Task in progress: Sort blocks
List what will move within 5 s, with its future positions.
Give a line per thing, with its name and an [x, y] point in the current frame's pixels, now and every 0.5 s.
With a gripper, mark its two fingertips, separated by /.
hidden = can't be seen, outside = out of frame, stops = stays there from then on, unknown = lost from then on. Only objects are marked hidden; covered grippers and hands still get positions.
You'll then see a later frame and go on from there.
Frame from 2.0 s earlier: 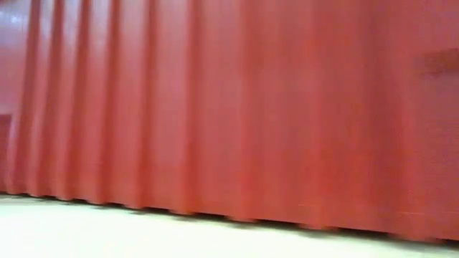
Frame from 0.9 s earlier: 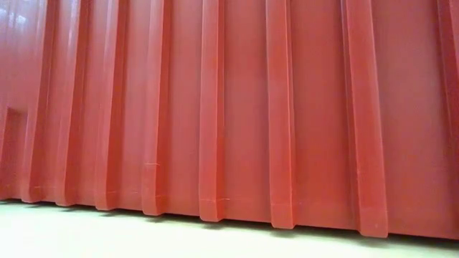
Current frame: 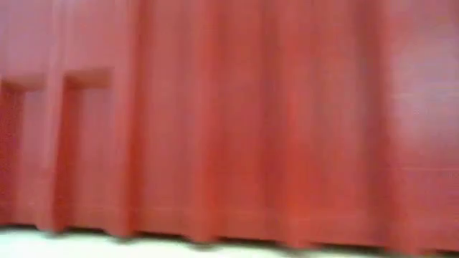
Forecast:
red ribbed plastic bin: [229, 119] [229, 123] [229, 123] [228, 125] [229, 128] stops

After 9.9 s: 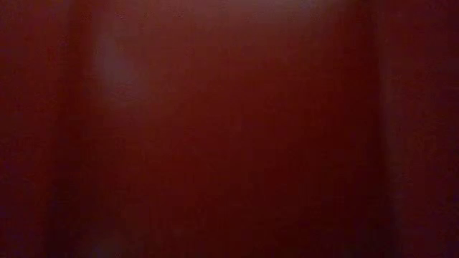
red ribbed plastic bin: [229, 129] [229, 129] [229, 129] [229, 129] [225, 126] [217, 119] [225, 126] [238, 128] [250, 126] [251, 124] [252, 122]

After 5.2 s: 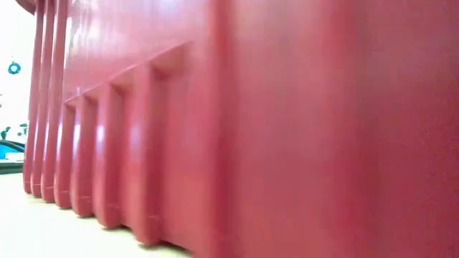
red ribbed plastic bin: [252, 122] [252, 122] [251, 122] [247, 123] [240, 126] [232, 128] [229, 129] [229, 129] [247, 123] [277, 113] [287, 111]

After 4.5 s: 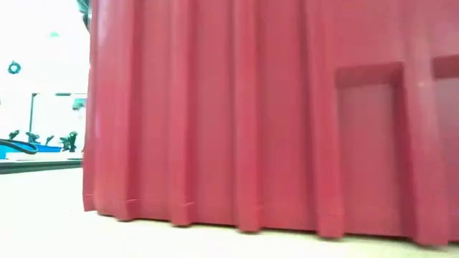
red ribbed plastic bin: [277, 113] [287, 111] [298, 109] [308, 107] [326, 105] [326, 105] [326, 105] [326, 105] [344, 100] [346, 104] [346, 104]
right gripper: outside outside outside outside outside outside [174, 78]/[178, 76] [200, 95]/[204, 91] [234, 95]/[237, 92] [229, 95]/[233, 91] [224, 101]/[227, 98]

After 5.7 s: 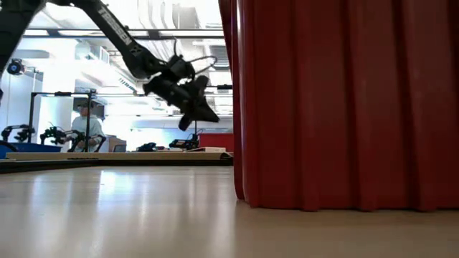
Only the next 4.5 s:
red ribbed plastic bin: [346, 104] [344, 104] [342, 104] [342, 104] [342, 104] [343, 104] [345, 104] [346, 101] [347, 95] [347, 92]
left gripper: outside outside [214, 29]/[217, 1] [219, 53]/[219, 7] [196, 96]/[212, 32] [181, 119]/[205, 42] [187, 104]/[200, 24] [208, 83]/[213, 14] [238, 58]/[237, 8] [256, 43]/[252, 4]
right gripper: [217, 122]/[219, 119] [236, 134]/[239, 131] [242, 146]/[245, 142] [240, 155]/[243, 152] [238, 159]/[241, 155] [235, 161]/[239, 158] [232, 163]/[237, 160] [233, 161]/[238, 157] [237, 156]/[242, 152] [240, 153]/[244, 149]

